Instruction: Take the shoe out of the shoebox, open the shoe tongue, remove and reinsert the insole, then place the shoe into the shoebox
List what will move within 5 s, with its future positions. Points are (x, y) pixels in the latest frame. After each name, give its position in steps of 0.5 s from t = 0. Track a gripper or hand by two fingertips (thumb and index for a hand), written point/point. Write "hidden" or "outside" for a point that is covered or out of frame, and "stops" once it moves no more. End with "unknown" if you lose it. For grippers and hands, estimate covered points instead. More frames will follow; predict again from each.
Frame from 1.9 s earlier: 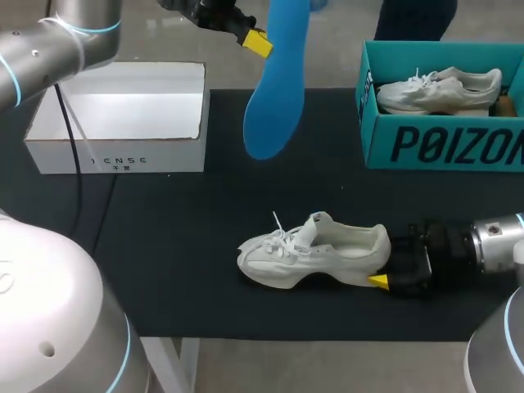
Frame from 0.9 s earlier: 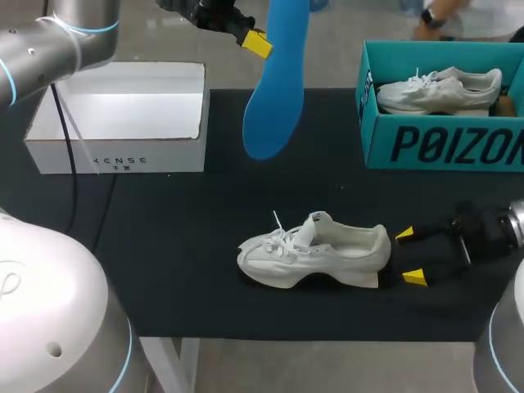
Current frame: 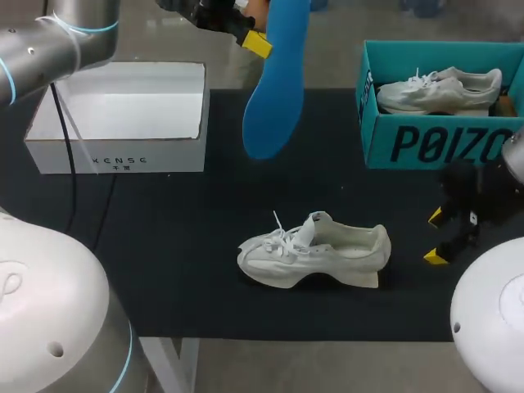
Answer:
blue and black insole: (280, 75) (280, 75) (280, 75) (278, 67) stops
left gripper: (270, 52)/(273, 48) (270, 52)/(273, 48) (270, 52)/(273, 48) (268, 39)/(270, 35) stops
right gripper: (424, 258)/(429, 222) (426, 250)/(431, 211) (423, 246)/(427, 208) (423, 246)/(426, 208) (423, 246)/(426, 208) (419, 245)/(424, 207) (397, 235)/(402, 198) (367, 227)/(372, 193) (360, 240)/(362, 205) (354, 249)/(354, 218) (355, 245)/(355, 230)
human hand: (246, 29)/(252, 35) (235, 11)/(243, 17) outside outside outside (197, 65)/(210, 76) (200, 68)/(212, 80) (190, 69)/(197, 80) (163, 71)/(160, 81) (141, 73)/(131, 81) (146, 68)/(137, 76)

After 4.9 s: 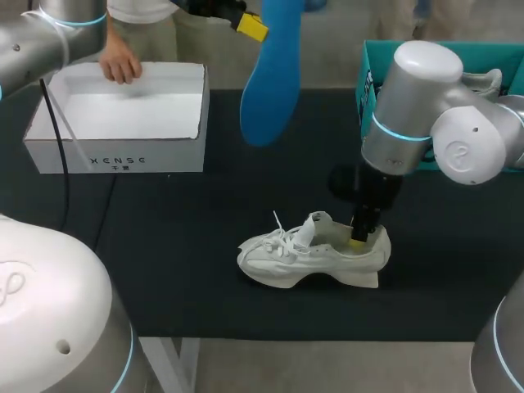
white sneaker: (316, 253) (318, 247) (338, 230) (352, 220) (354, 209) (357, 196) (358, 200) (355, 212) (343, 229) (336, 242) (337, 244)
right gripper: (355, 247)/(355, 230) (355, 234)/(356, 228) (378, 216)/(379, 210) (392, 205)/(393, 199) (391, 203)/(394, 198) (392, 201)/(398, 198) (393, 211)/(400, 210) (379, 234)/(386, 234) (366, 251)/(373, 251) (351, 257)/(366, 261) (340, 236)/(369, 250)
human hand: (140, 75)/(130, 83) (168, 42)/(162, 52) (188, 61)/(191, 67) (203, 58)/(212, 64) outside outside outside outside outside (234, 82)/(211, 88) outside

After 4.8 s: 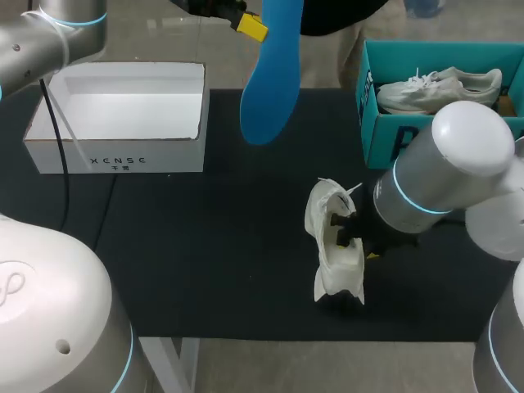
blue and black insole: (276, 64) (276, 64) (276, 64) (276, 64) (276, 64) (276, 64) (276, 64) (276, 64) (272, 65) (257, 86) (235, 122)
left gripper: (265, 36)/(269, 32) (265, 36)/(269, 32) (265, 36)/(269, 32) (265, 36)/(269, 32) (265, 36)/(269, 32) (265, 36)/(269, 32) (265, 36)/(269, 32) (265, 36)/(269, 32) (260, 37)/(263, 33) (241, 66)/(244, 62) (215, 116)/(218, 112)
right gripper: (337, 246)/(368, 258) (344, 221)/(372, 237) (350, 195)/(376, 216) (356, 171)/(372, 200) (358, 151)/(356, 189) (352, 136)/(343, 179) (341, 128)/(338, 172) stops

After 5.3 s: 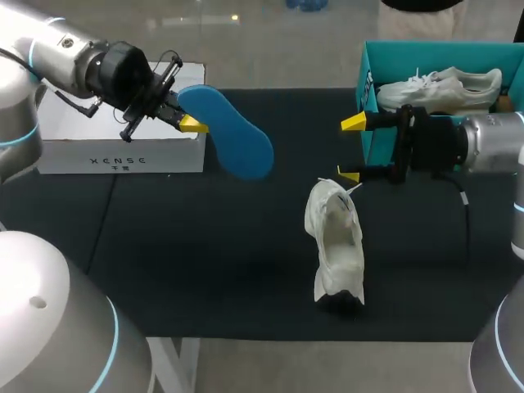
blue and black insole: (228, 132) (228, 132) (229, 140) (232, 160) (252, 178) (287, 191) (299, 184) (312, 180) (327, 173) (333, 165) (332, 166)
left gripper: (208, 129)/(210, 125) (207, 132)/(210, 128) (208, 141)/(210, 137) (209, 163)/(210, 157) (233, 180)/(235, 174) (269, 193)/(272, 187) (282, 184)/(284, 179) (295, 180)/(297, 175) (309, 176)/(312, 172) (316, 174)/(318, 169) (290, 173)/(305, 150)
right gripper: (341, 126)/(338, 170) (341, 126)/(338, 170) (341, 126)/(338, 170) (341, 126)/(338, 170) (341, 126)/(338, 170) (341, 126)/(338, 170) (341, 126)/(338, 170) (341, 128)/(338, 168) (341, 134)/(339, 163) (340, 142)/(339, 155) (340, 146)/(340, 151)

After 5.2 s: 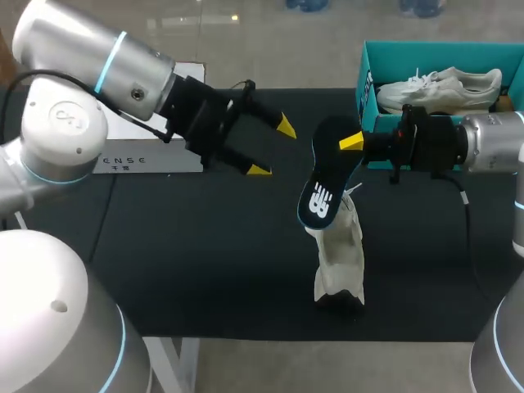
blue and black insole: (331, 170) (331, 170) (331, 170) (331, 170) (331, 170) (330, 173) (324, 176) (316, 178) (307, 179) stops
left gripper: (272, 173)/(296, 137) (247, 157)/(288, 129) (250, 139)/(297, 122) (263, 114)/(313, 109) (270, 98)/(326, 101) (266, 90)/(323, 92) (263, 89)/(321, 90) (260, 88)/(320, 86) (258, 86)/(318, 83) (214, 117)/(267, 99) (202, 142)/(242, 107)
right gripper: (340, 146)/(340, 151) (340, 146)/(340, 151) (340, 146)/(340, 151) (340, 146)/(340, 151) (340, 146)/(340, 151) (338, 148)/(338, 154) (332, 151)/(332, 156) (323, 152)/(323, 158) (314, 154)/(314, 160) stops

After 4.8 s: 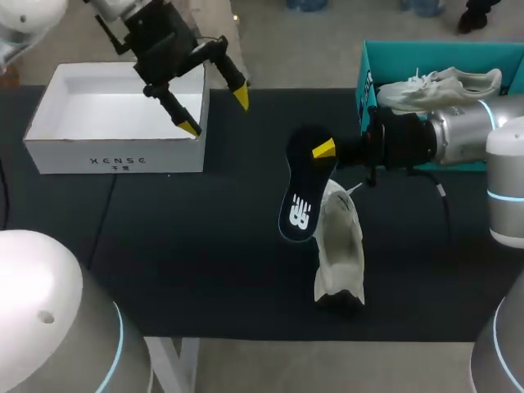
blue and black insole: (307, 179) (307, 179) (307, 179) (307, 179) (307, 179) (307, 179) (307, 179) (308, 174) (303, 175) (295, 182) (284, 193)
left gripper: (198, 137)/(246, 110) (207, 151)/(234, 102) (219, 167)/(231, 117) (241, 183)/(243, 132) (271, 200)/(274, 150) (286, 206)/(291, 161) (294, 193)/(299, 161) (302, 180)/(305, 169) (299, 178)/(301, 172) (291, 182)/(293, 177) (280, 192)/(282, 187)
right gripper: (314, 154)/(314, 160) (314, 154)/(314, 160) (314, 154)/(314, 160) (314, 154)/(314, 160) (314, 154)/(314, 160) (314, 154)/(314, 160) (314, 154)/(314, 160) (314, 154)/(314, 160) (321, 143)/(324, 161) (357, 133)/(368, 163) (369, 124)/(386, 153)

